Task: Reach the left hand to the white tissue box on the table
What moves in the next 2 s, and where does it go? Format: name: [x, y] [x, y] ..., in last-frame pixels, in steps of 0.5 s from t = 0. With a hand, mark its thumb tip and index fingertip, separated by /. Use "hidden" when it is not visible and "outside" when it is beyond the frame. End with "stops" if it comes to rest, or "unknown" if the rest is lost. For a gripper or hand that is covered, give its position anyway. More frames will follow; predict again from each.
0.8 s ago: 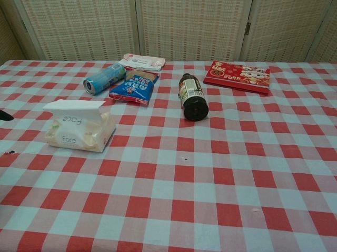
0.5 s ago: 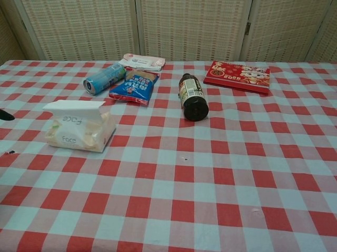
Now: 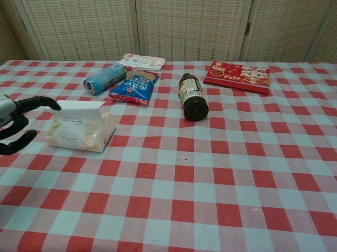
white tissue sheet: [75, 110] [75, 110] [75, 112] [70, 94] [2, 93]
left robot hand: [35, 132]/[60, 109] [81, 119]/[100, 97] [83, 112]/[88, 105] [65, 77]/[71, 68] outside

